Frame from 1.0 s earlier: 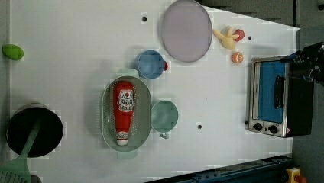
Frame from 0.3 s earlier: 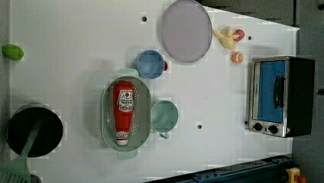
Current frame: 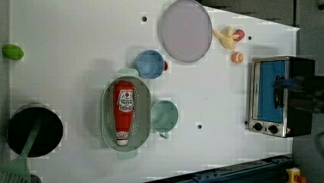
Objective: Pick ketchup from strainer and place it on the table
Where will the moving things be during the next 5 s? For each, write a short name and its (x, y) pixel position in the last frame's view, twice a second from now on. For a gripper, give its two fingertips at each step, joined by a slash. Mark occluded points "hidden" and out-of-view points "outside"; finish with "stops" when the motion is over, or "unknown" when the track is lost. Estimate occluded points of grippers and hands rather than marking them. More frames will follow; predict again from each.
red ketchup bottle: (124, 110) (124, 110) (124, 110) (124, 110) (124, 110) (124, 110) (127, 109) (140, 109) (157, 112) (194, 95) (243, 79)
robot gripper: (274, 84)/(292, 102) (186, 108)/(213, 111) (139, 130)/(168, 131) (125, 122)/(151, 122) (114, 118)/(138, 118) (111, 115)/(134, 115) (118, 114)/(135, 114) (130, 114)/(148, 114) (146, 115)/(165, 116) (182, 98)/(202, 99) (233, 80)/(252, 80)

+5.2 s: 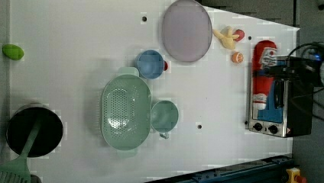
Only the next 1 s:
red ketchup bottle: (264, 72) (265, 85) (232, 95)
robot gripper: (254, 73)/(272, 73) (256, 84)/(273, 84) (224, 95)/(239, 95)

